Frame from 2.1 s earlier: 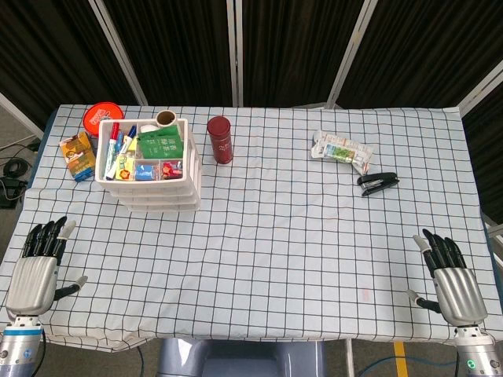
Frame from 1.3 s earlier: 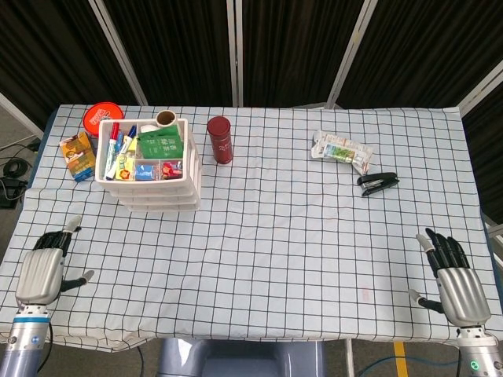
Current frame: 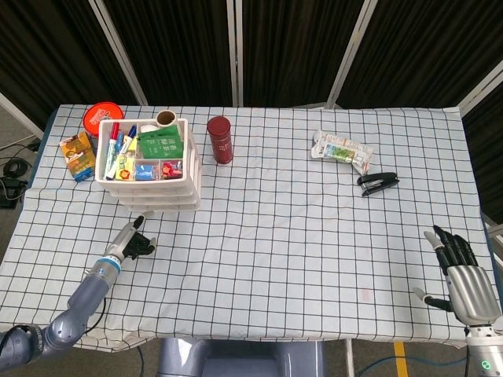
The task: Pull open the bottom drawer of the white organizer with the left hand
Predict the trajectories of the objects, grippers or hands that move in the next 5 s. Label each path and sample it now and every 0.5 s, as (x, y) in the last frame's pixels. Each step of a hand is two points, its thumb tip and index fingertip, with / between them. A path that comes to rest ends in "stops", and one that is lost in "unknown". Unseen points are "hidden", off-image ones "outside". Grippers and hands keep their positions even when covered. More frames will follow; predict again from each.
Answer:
left robot hand: (154, 240)/(152, 213) (164, 235)/(162, 212) (168, 233)/(166, 211) (171, 231)/(168, 209) (175, 232)/(172, 210) (175, 236)/(175, 213) (172, 243)/(174, 220) (154, 248)/(159, 221) (133, 240)/(137, 211) (134, 236)/(139, 213) (132, 234)/(137, 212)

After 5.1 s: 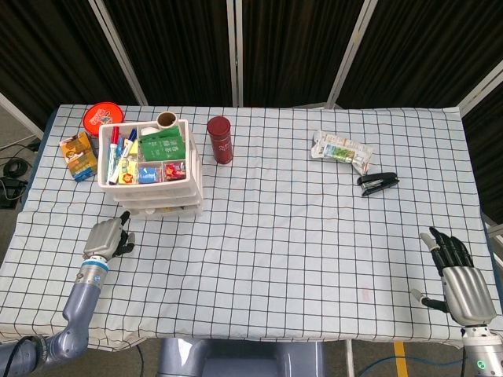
clear plastic bottom drawer: (165, 200) (164, 203) (163, 231) stops
left robot hand: (132, 234)/(137, 212) (133, 238)/(138, 220) (129, 241)/(134, 240) (126, 237)/(131, 235) (129, 234)/(137, 227) (141, 234)/(152, 223) (152, 232)/(162, 225) (155, 231)/(164, 225) (157, 230)/(166, 226) stops
right robot hand: (413, 291)/(421, 234) (413, 291)/(422, 234) (412, 291)/(421, 234) (413, 291)/(423, 234) (414, 290)/(424, 233) (415, 289)/(426, 232) (416, 289)/(427, 232) (417, 288)/(428, 231) (418, 286)/(430, 229) (420, 284)/(433, 228) (423, 283)/(437, 227)

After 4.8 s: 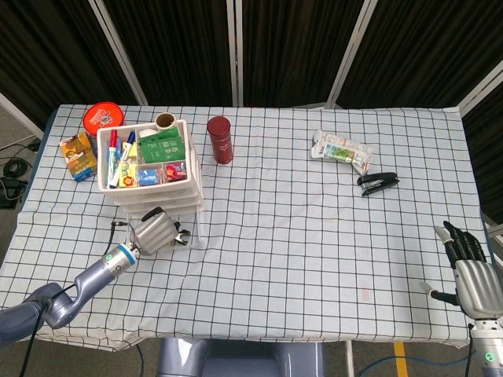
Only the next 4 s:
small green block: hidden hidden hidden hidden (122, 217) (94, 220) (115, 226) (121, 218) (119, 215)
left robot hand: (160, 231)/(170, 228) (160, 231)/(169, 229) (159, 232)/(168, 229) (156, 226)/(165, 223) (125, 220)/(133, 217) (90, 223)/(98, 219) (101, 230)/(110, 222) (107, 236)/(117, 212) (100, 259)/(92, 216)
right robot hand: (422, 284)/(436, 227) (423, 282)/(437, 226) (421, 284)/(435, 227) (420, 285)/(434, 228) (419, 286)/(432, 229) (417, 287)/(429, 231) (417, 287)/(428, 231) (417, 287)/(428, 231) (414, 286)/(422, 231)

